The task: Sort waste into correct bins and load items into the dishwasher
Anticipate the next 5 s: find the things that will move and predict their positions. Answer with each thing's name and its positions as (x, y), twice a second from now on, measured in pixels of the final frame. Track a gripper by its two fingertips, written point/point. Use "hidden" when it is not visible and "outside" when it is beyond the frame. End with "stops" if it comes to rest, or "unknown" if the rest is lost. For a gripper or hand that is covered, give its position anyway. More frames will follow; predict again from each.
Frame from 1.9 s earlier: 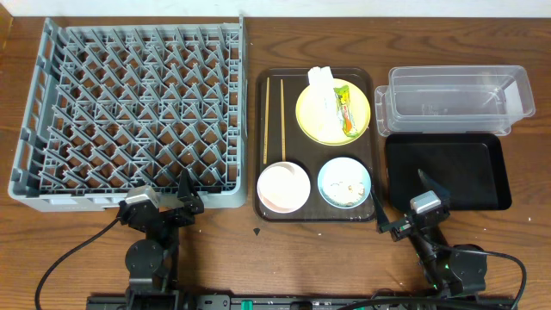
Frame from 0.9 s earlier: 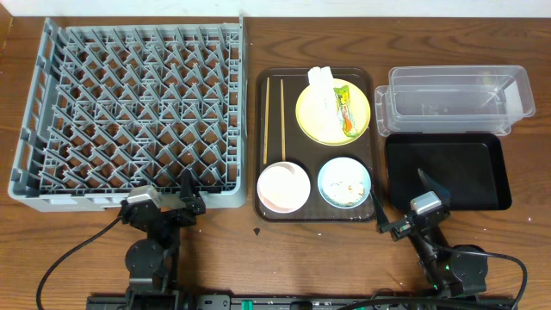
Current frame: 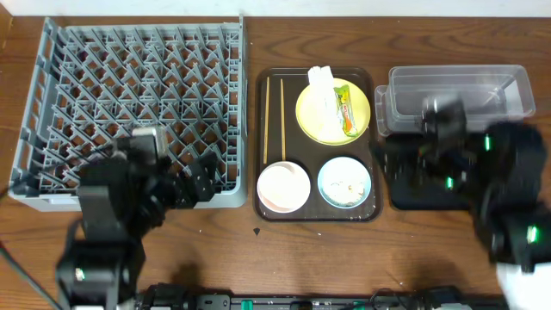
white paper napkin: (324, 98) (324, 98) (324, 98) (328, 92) (351, 62) (413, 88) (450, 106) (451, 102) stops
green snack wrapper: (345, 111) (345, 111) hidden (345, 111) (345, 111) (345, 111) (345, 111) (345, 111) (362, 106) (432, 90) (444, 120)
robot's right gripper: (371, 142)/(414, 121) (331, 132)/(364, 121) (316, 108)/(337, 105) (313, 108)/(322, 107) (333, 85)/(333, 85) (434, 74)/(436, 76) (387, 66)/(425, 80) (334, 113)/(362, 112) (347, 120)/(347, 120) (430, 79)/(439, 87) (403, 81)/(425, 94)

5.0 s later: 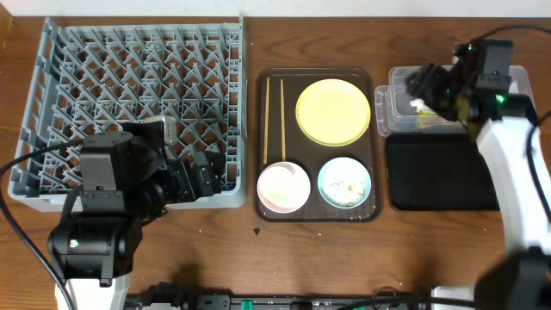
white cup: (282, 185) (282, 185) (293, 166) (305, 146) (298, 147) (273, 152) (276, 147) (185, 155) (139, 166) (143, 177) hidden
robot's left gripper: (182, 165)/(223, 158) (182, 158)/(222, 151) (182, 157)/(222, 151) (204, 142)/(239, 136) (256, 143)/(266, 144) (272, 158)/(273, 162) (271, 156)/(275, 158) (180, 167)/(201, 151) (116, 185)/(139, 162) (126, 192)/(156, 159) (139, 158)/(178, 137)
robot's right gripper: (403, 81)/(425, 94) (293, 174)/(315, 165) (297, 174)/(297, 174) (344, 115)/(344, 115) (306, 132)/(306, 132) (277, 135)/(277, 135) (275, 139)/(286, 116) (306, 149)/(324, 135) (298, 159)/(320, 142) (298, 161)/(321, 144) (308, 162)/(332, 156)

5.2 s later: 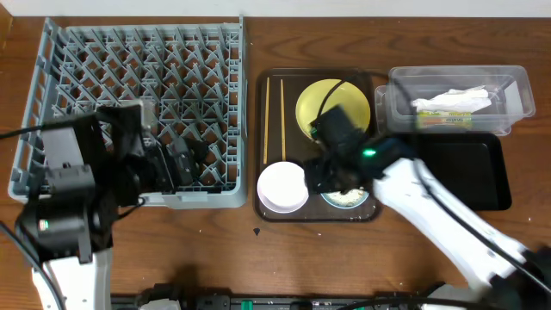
light blue bowl: (344, 183) (351, 174) (358, 165) (398, 157) (411, 154) (418, 150) (418, 152) (419, 155) stops
rice and food scraps: (346, 188) (354, 179) (362, 170) (405, 165) (422, 175) (426, 179) stops
robot's left gripper: (164, 156)/(206, 148) (173, 165)/(215, 161) stops
robot's right gripper: (308, 180)/(331, 177) (319, 176)/(321, 176) (334, 164)/(334, 164) (395, 145)/(395, 145) (424, 142)/(424, 142) (423, 145)/(423, 145) (422, 147)/(422, 147) (422, 147)/(422, 147) (429, 145)/(429, 145) (428, 147)/(428, 147) (428, 150)/(428, 150)

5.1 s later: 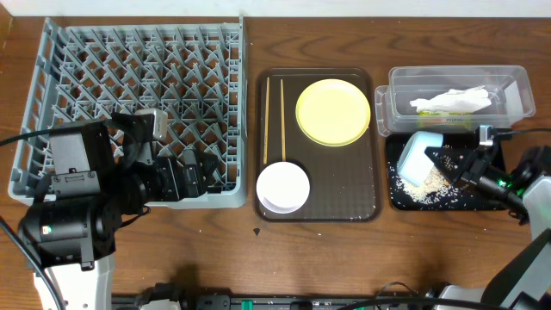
light blue bowl: (419, 158) (395, 177) (353, 179) (343, 183) stops
wooden chopstick: (282, 121) (282, 121) (282, 121) (282, 121) (282, 121) (282, 121) (282, 121) (283, 121) (285, 121) (264, 119) (234, 117)
robot's left gripper: (174, 164)/(215, 160) (174, 164)/(215, 160) (174, 164)/(215, 160) (172, 150)/(213, 146) (194, 155)/(236, 148) (244, 119)/(288, 120) (269, 135)/(292, 138) (282, 135)/(296, 137) (283, 139)/(285, 139) (261, 104)/(263, 104) (226, 119)/(228, 119)
robot's right gripper: (428, 150)/(428, 150) (387, 177)/(387, 177) (333, 182)/(333, 182) (316, 172)/(339, 166) (310, 154)/(333, 149) (372, 136)/(398, 144) (371, 144)/(402, 153) (372, 148)/(400, 156) stops

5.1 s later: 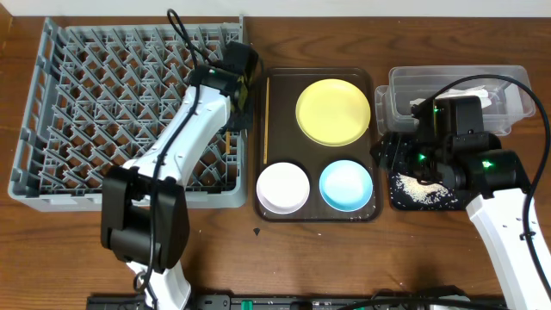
wooden chopstick: (266, 121) (266, 121) (266, 121) (266, 121) (266, 121) (266, 121) (271, 121) (279, 121) (276, 119) (252, 123) (226, 135)
robot's left gripper: (225, 122)/(229, 122) (261, 102)/(270, 103) (267, 114)/(281, 117) (265, 117)/(279, 120) (277, 124)/(291, 125) (255, 113)/(270, 114) (264, 120)/(279, 121) (274, 125)/(282, 126) (275, 136)/(276, 136) (238, 103)/(241, 103) (220, 125)/(225, 125)

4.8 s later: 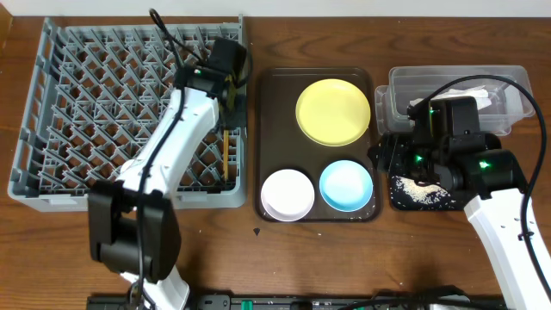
light blue bowl: (345, 185) (345, 185) (345, 185) (345, 185) (310, 158) (260, 128) (189, 115) (166, 115) (181, 115) (186, 119) (189, 122)
robot's left gripper: (221, 121)/(225, 121) (234, 128)/(248, 129) (304, 149)/(328, 158) (322, 174)/(334, 180) (321, 174)/(323, 175) (208, 102)/(209, 102) (141, 98)/(142, 98) (145, 112)/(146, 112) (164, 114)/(167, 114) (159, 119)/(170, 123) (164, 120)/(192, 120)
robot's right gripper: (370, 151)/(396, 158) (369, 150)/(397, 158) (401, 152)/(433, 171) (406, 155)/(439, 176) stops

